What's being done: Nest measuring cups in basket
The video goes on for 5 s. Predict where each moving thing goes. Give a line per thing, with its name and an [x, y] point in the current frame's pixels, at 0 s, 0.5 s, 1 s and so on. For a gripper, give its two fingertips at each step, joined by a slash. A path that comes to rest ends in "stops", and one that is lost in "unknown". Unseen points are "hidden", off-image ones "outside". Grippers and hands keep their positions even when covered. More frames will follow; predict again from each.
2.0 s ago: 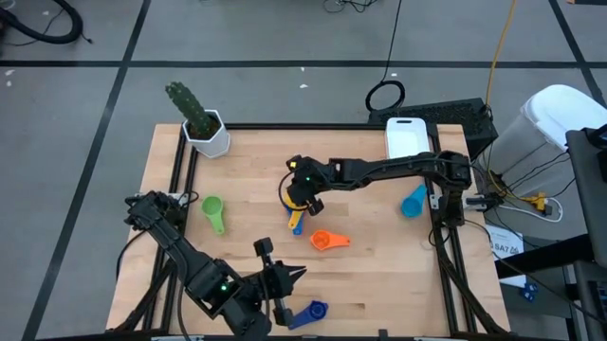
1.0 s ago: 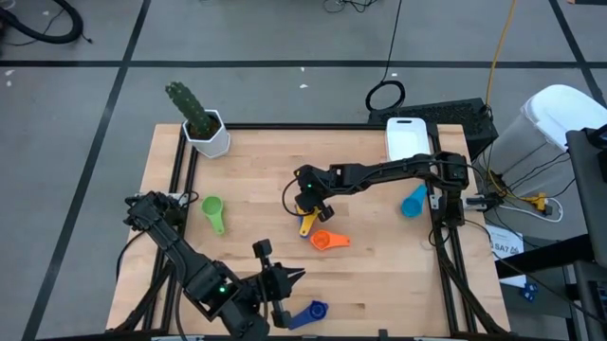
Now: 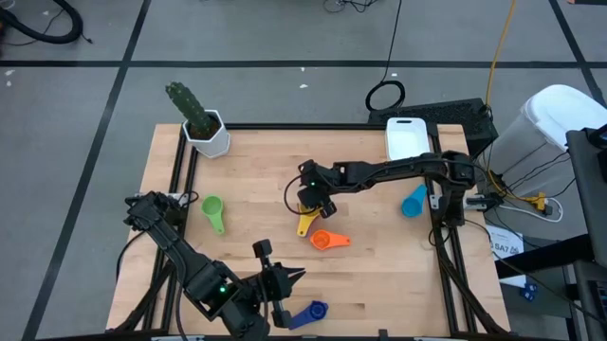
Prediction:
green measuring cup: [213, 213] [213, 213] [213, 213] [213, 213] [213, 213] [213, 213] [213, 213] [214, 213] [218, 214] [236, 214] hidden
robot's left gripper: [305, 269]/[305, 271] [296, 259]/[296, 261] [275, 240]/[276, 242] [248, 224]/[249, 226] [217, 215]/[218, 216] [221, 214]/[225, 216] [211, 202]/[226, 209] [212, 206]/[223, 211] [224, 210]/[227, 211] [247, 213]/[248, 213] [286, 205]/[286, 205]
robot's right gripper: [305, 198]/[299, 185] [338, 209]/[332, 196] [380, 214]/[377, 200] [389, 212]/[388, 197] [385, 212]/[384, 197] [387, 213]/[385, 199] [387, 215]/[386, 201] [390, 216]/[389, 202] stops

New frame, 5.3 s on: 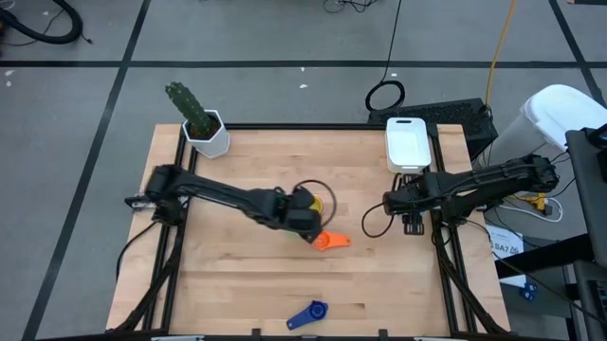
robot's left gripper: [305, 211]/[305, 211] [314, 208]/[315, 208] [315, 209]/[315, 209] [316, 211]/[316, 212] [317, 211]/[318, 212] [316, 209]/[320, 214] [314, 207]/[322, 217] [330, 204]/[337, 216] [338, 203]/[345, 218] [320, 206]/[328, 222] [305, 209]/[314, 224]
robot's right gripper: [406, 214]/[406, 200] [407, 213]/[407, 198] [406, 212]/[407, 198] [407, 212]/[408, 198] [407, 212]/[408, 198] [407, 212]/[408, 198] [414, 210]/[415, 195] [417, 206]/[418, 191] [421, 205]/[425, 192] [411, 212]/[414, 198] [411, 214]/[414, 201]

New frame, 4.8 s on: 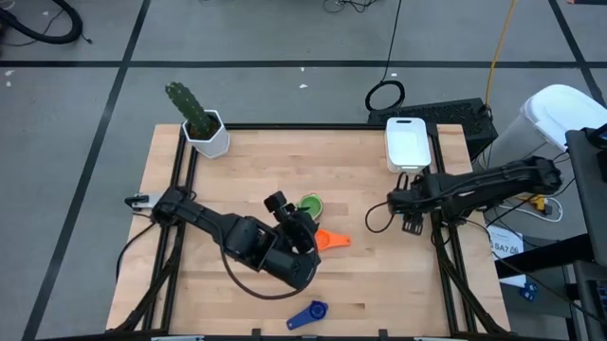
light blue measuring cup: hidden hidden hidden hidden hidden hidden hidden [400, 218] [385, 228] [369, 238] [356, 246]
robot's left gripper: [310, 207]/[319, 222] [303, 212]/[312, 227] [299, 228]/[308, 243] [295, 239]/[304, 255] [293, 246]/[302, 263] [293, 246]/[302, 262] [294, 245]/[302, 262] [299, 229]/[307, 245] [318, 224]/[321, 239] [338, 224]/[338, 238] [341, 226]/[341, 239]
robot's right gripper: [410, 214]/[414, 200] [411, 215]/[414, 202] [402, 219]/[407, 206] [403, 219]/[407, 206] [406, 220]/[412, 208] [402, 222]/[406, 212] [399, 227]/[399, 226] [397, 242]/[396, 241] [391, 257]/[390, 256] [381, 262]/[381, 261] [369, 261]/[368, 260]

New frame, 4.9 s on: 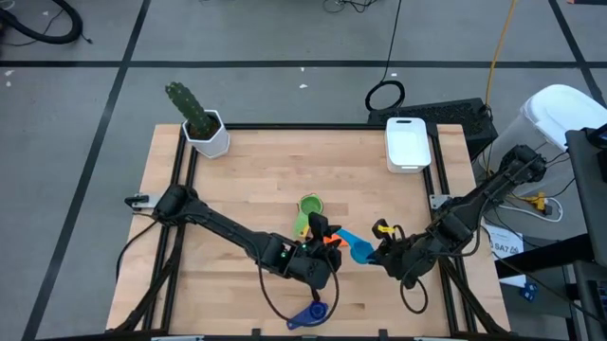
light blue measuring cup: [357, 246] [353, 244] [348, 242] [340, 235] [317, 211] [307, 200] [305, 202] stops
robot's left gripper: [341, 225]/[341, 238] [341, 221]/[342, 234] [339, 230]/[340, 231] [325, 216]/[325, 216] [291, 196]/[291, 196] [283, 195]/[283, 195] [281, 201]/[281, 202] [280, 200]/[282, 203] [282, 211]/[284, 215] [281, 215]/[283, 219] [281, 210]/[283, 214]
robot's right gripper: [369, 262]/[368, 260] [366, 264]/[365, 263] [366, 264]/[364, 262] [366, 259]/[361, 246] [371, 242]/[368, 228] [360, 247]/[358, 232] [345, 228]/[345, 213] [339, 227]/[339, 212] stops

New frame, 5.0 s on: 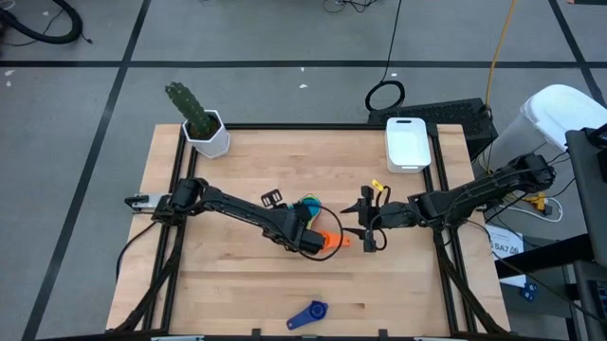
robot's left gripper: [281, 210]/[283, 214] [283, 194]/[285, 198] [296, 193]/[297, 197] [303, 206]/[305, 210] [306, 200]/[308, 204] [309, 193]/[310, 197] [310, 191]/[311, 195] [314, 211]/[315, 215] [312, 207]/[312, 207] [289, 185]/[289, 187] [293, 189]/[293, 190]

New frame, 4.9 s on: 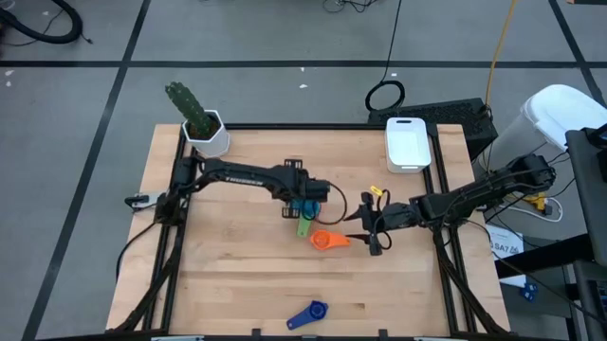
robot's left gripper: [294, 186]/[294, 187] [287, 197]/[287, 199] [288, 225]/[289, 226] [288, 216]/[288, 218] [297, 228]/[297, 230] [294, 206]/[294, 208] [282, 214]/[282, 216] [292, 224]/[293, 226] [295, 227]/[295, 229] [287, 238]/[288, 240] [299, 259]/[299, 261]

